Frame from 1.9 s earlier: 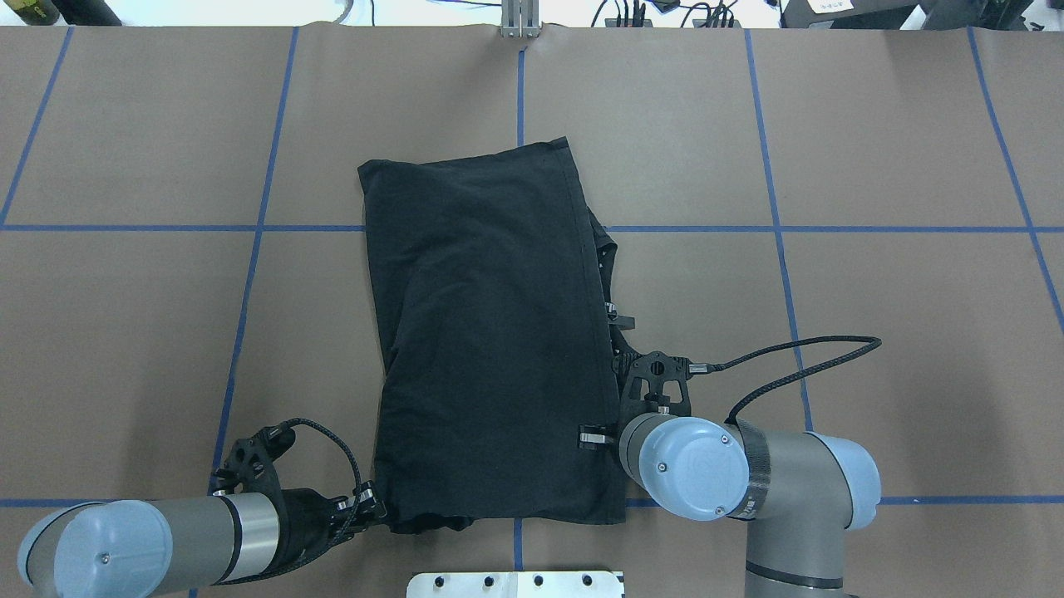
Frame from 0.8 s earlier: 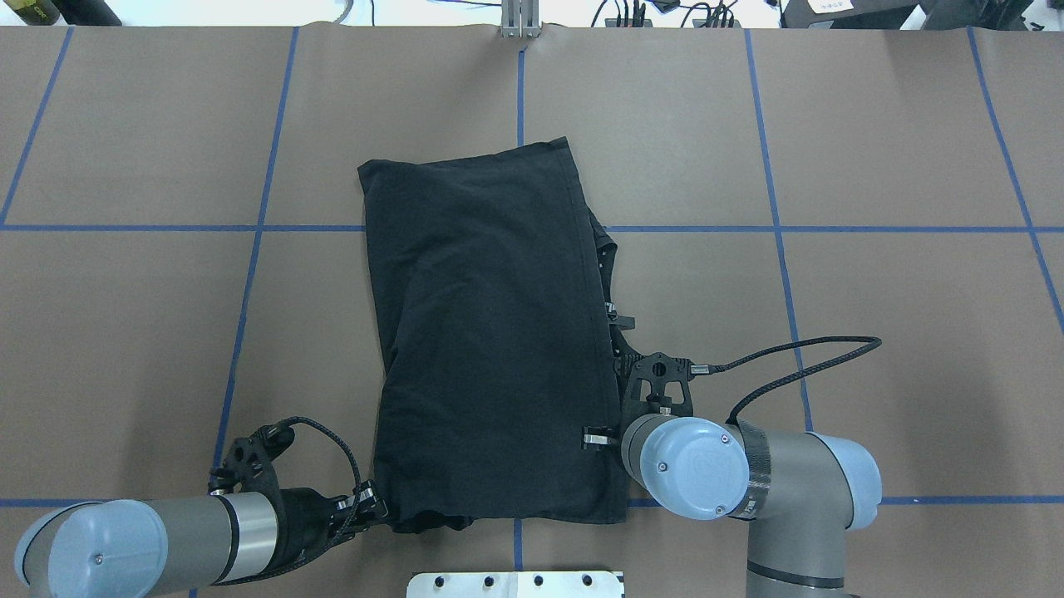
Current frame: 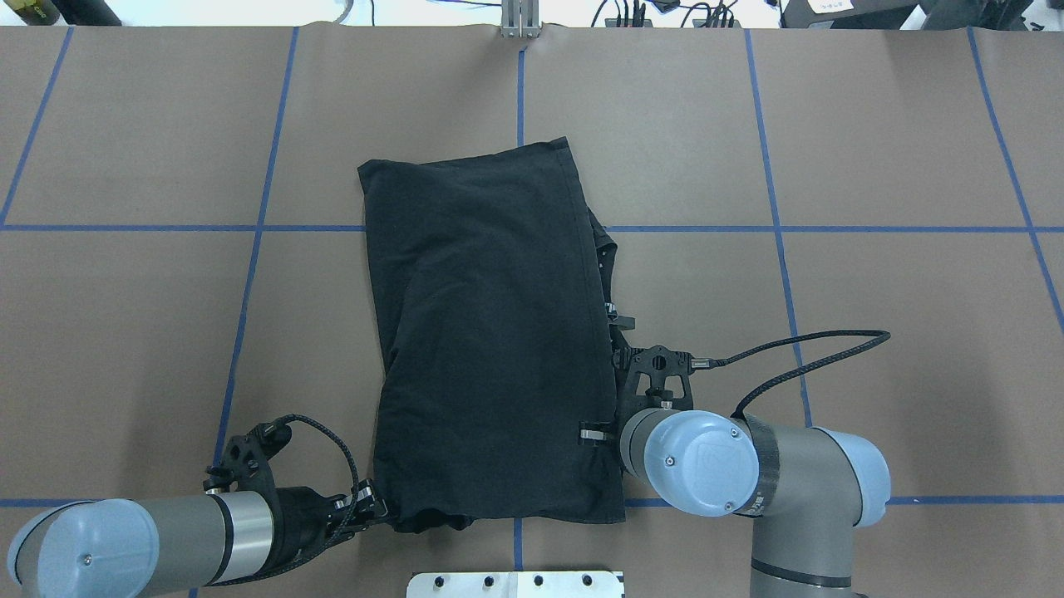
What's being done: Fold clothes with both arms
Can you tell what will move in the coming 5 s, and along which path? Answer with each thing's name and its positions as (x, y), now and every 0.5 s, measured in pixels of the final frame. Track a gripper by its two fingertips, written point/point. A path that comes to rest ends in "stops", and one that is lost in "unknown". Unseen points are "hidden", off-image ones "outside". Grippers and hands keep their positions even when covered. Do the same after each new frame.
black shirt: (494, 339) (492, 361) (491, 383) (495, 389) (498, 356) (500, 323) (501, 296) (496, 286) (492, 273) (489, 260) (485, 244)
robot's left gripper: (394, 511)/(396, 510) (395, 517)/(397, 516) (364, 541)/(366, 539) (368, 524)/(370, 522) (401, 427)/(403, 426) (403, 329)/(405, 328) (392, 253)/(394, 252) (378, 205)/(380, 204) (384, 189)/(386, 189) (394, 172)/(396, 171) (381, 138)/(395, 133)
robot's right gripper: (616, 430)/(616, 431) (615, 433)/(616, 433) (622, 470)/(622, 470) (611, 480)/(612, 480) (602, 417)/(603, 417) (607, 341)/(608, 341) (599, 291)/(600, 291) (596, 266)/(597, 266) (590, 250)/(590, 250) (592, 248)/(593, 248) (586, 227)/(600, 228)

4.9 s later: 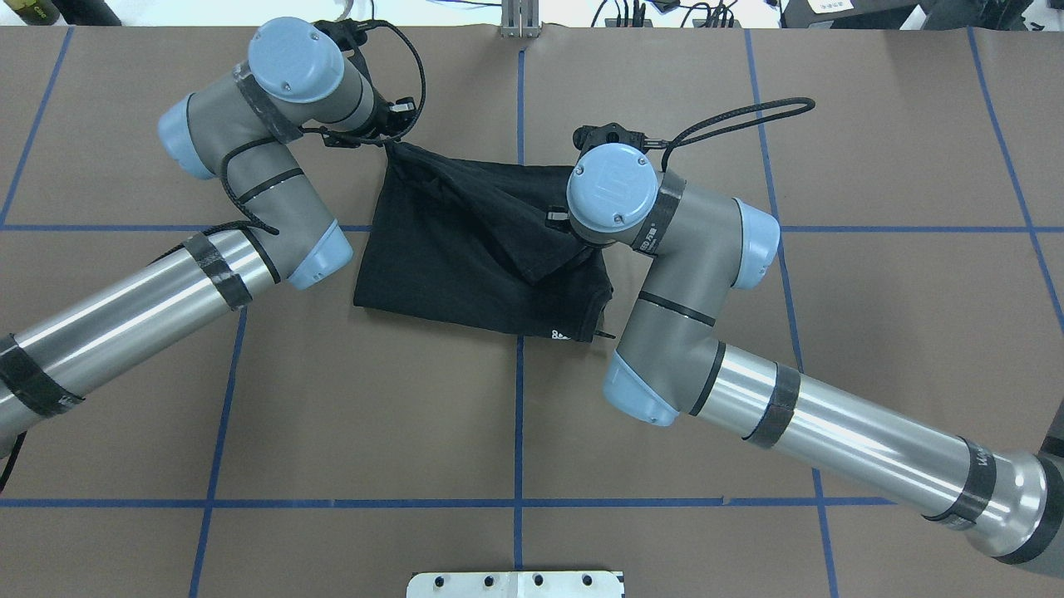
robot's left gripper: (385, 140)/(394, 138) (286, 156)/(342, 149) (250, 173)/(307, 171) (250, 172)/(308, 170) (251, 170)/(309, 168) (251, 169)/(309, 166) (243, 170)/(301, 168) (239, 172)/(298, 169) (213, 167)/(277, 171) (53, 121)/(124, 148) outside
robot's right gripper: (589, 231)/(597, 232) (550, 203)/(600, 211) (489, 235)/(553, 238) (469, 242)/(527, 224) (486, 240)/(531, 215) (499, 220)/(537, 196) (530, 169)/(567, 145) (554, 119)/(591, 94) (568, 142)/(620, 119) (686, 164)/(749, 146) (860, 175)/(929, 146)

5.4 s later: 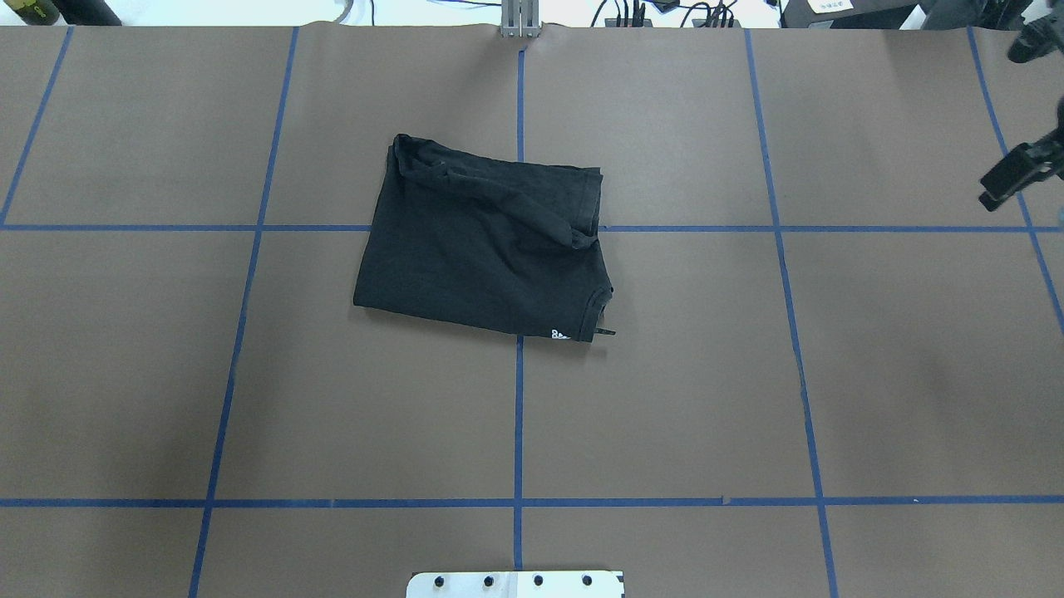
robot's right gripper: (988, 206)/(1055, 178) outside outside outside outside outside outside stops

